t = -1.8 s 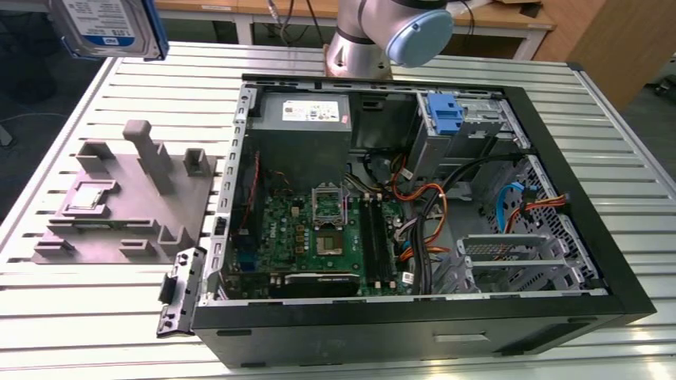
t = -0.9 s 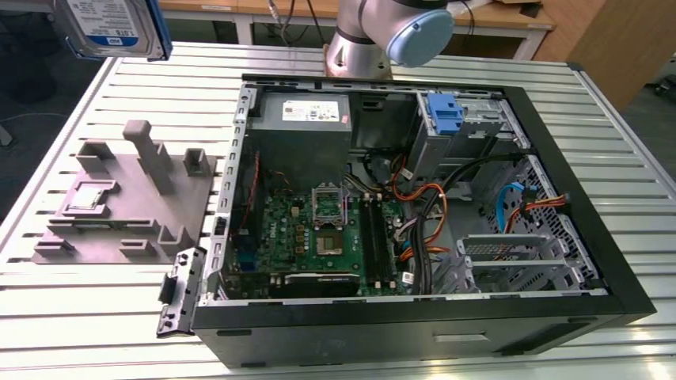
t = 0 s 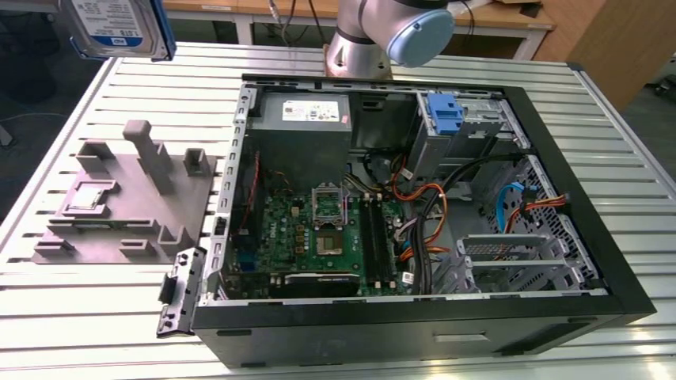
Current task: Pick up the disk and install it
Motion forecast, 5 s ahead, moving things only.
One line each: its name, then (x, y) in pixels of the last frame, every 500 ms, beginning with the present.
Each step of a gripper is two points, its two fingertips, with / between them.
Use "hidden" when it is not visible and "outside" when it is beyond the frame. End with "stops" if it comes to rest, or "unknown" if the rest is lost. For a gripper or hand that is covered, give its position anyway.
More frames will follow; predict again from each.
hard disk in blue caddy: (113, 17) (115, 17) (118, 18) (121, 18) (123, 18) (125, 18) (128, 18) (131, 18) (134, 19) stops

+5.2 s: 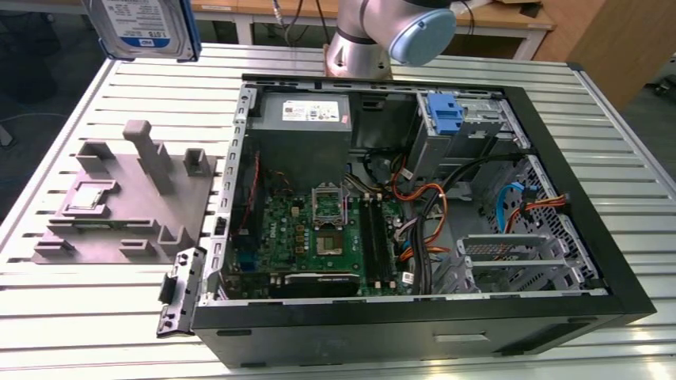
hard disk in blue caddy: (139, 19) (141, 19) (144, 19) (147, 19) (150, 20) (154, 20) (156, 20) stops

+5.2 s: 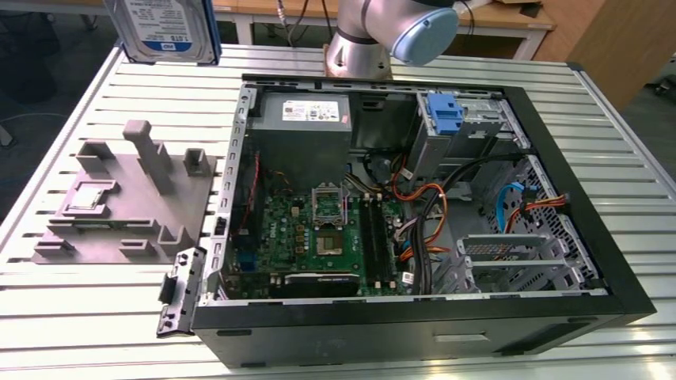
hard disk in blue caddy: (161, 21) (163, 21) (165, 22) (167, 22) (169, 22) (170, 22) (171, 23) (175, 23) (179, 23) (184, 23) (185, 23)

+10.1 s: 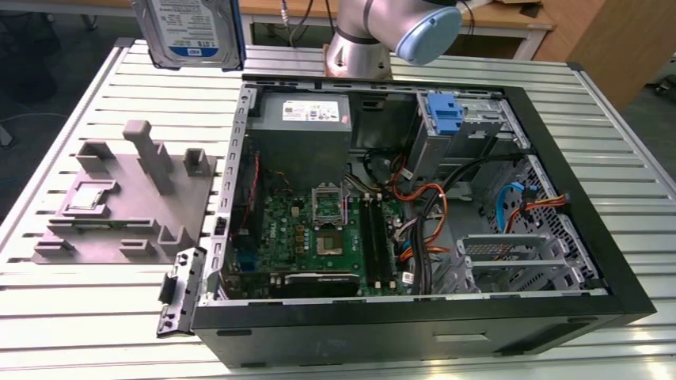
hard disk in blue caddy: (188, 25) (194, 25) (196, 26) (195, 28) (192, 31) (191, 34) (191, 34) (193, 34) (197, 34) (206, 34) (216, 34)

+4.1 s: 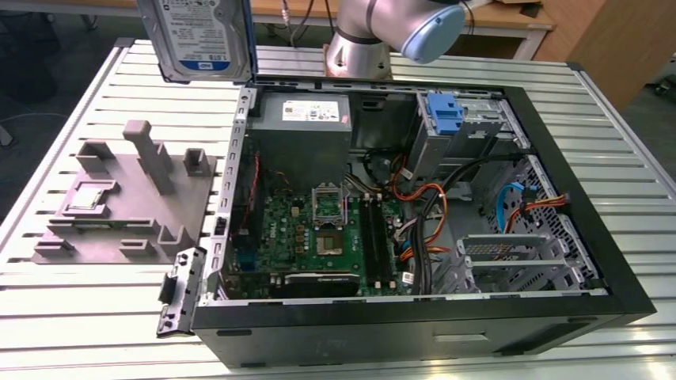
hard disk in blue caddy: (198, 34) (208, 34) (218, 35) (227, 35) (232, 37) (237, 40) (241, 42) (246, 44) (261, 45) (268, 46) (271, 46)
gripper: outside outside outside outside outside outside outside outside/(203, 1) outside/(221, 4) outside/(233, 5) outside/(233, 5)

